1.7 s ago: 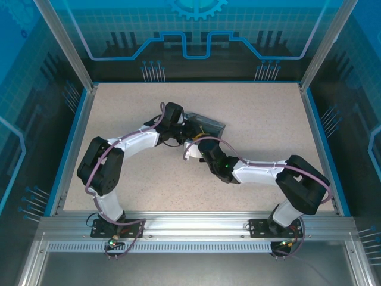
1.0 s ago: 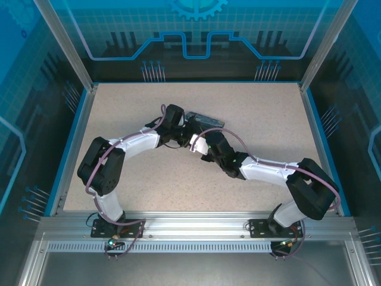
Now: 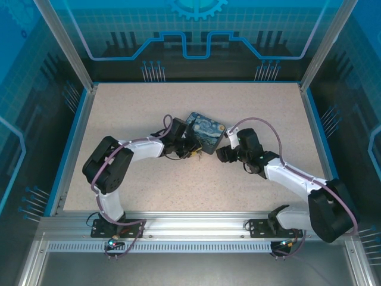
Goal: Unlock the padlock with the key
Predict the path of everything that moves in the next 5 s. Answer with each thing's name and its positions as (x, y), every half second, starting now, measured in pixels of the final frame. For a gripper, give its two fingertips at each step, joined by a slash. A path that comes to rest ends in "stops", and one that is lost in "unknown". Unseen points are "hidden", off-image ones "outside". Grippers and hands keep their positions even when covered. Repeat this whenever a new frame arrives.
robot's left gripper: (197, 151)/(200, 148) (185, 151)/(194, 144) (164, 122)/(176, 114) (182, 127)/(192, 121) (174, 124)/(185, 119) (179, 121)/(188, 116) (186, 126)/(195, 120) stops
robot's right gripper: (219, 150)/(232, 144) (221, 146)/(236, 144) (214, 133)/(228, 136) (206, 118)/(219, 122) (224, 106)/(239, 109) (207, 153)/(218, 155) (200, 149)/(207, 151) (198, 147)/(204, 149) (198, 147)/(203, 149) (198, 151)/(200, 152) (204, 151)/(205, 152)

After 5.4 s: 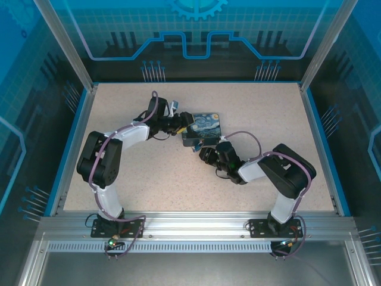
small blue padlock: (198, 145) (198, 146) (198, 145) (198, 145) (206, 143) (215, 141) (217, 144) (212, 155) (206, 166) (212, 171) (213, 170)
small silver key: (193, 150) (193, 150) (193, 148) (194, 149) (202, 147) (211, 146) (214, 150) (209, 162) (205, 174) (207, 180) (208, 177)
robot's left gripper: (186, 128)/(194, 122) (186, 128)/(194, 122) (186, 128)/(194, 122) (186, 128)/(194, 122) (187, 131)/(195, 125) (189, 134)/(198, 129) (187, 126)/(198, 120) (163, 106)/(177, 99) (148, 134)/(163, 127) (147, 134)/(162, 127) (136, 134)/(152, 126)
robot's right gripper: (201, 151)/(206, 153) (198, 149)/(201, 151) (197, 148)/(200, 149) (199, 148)/(200, 149) (207, 147)/(207, 147) (215, 141)/(216, 142) (226, 140)/(227, 141) (226, 150)/(227, 150) (207, 167)/(208, 167) (212, 171)/(215, 172) (226, 151)/(234, 152)

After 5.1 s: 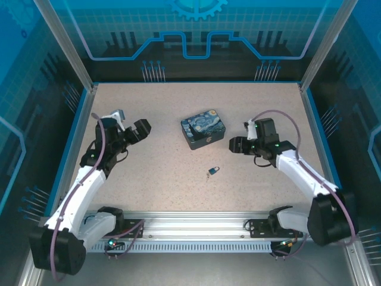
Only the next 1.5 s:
robot's left gripper: (130, 132)/(147, 124) (118, 146)/(138, 141) (124, 141)/(144, 140) (128, 136)/(148, 137)
robot's right gripper: (231, 145)/(242, 145) (256, 137)/(277, 139) (253, 135)/(273, 135) (247, 135)/(266, 133)

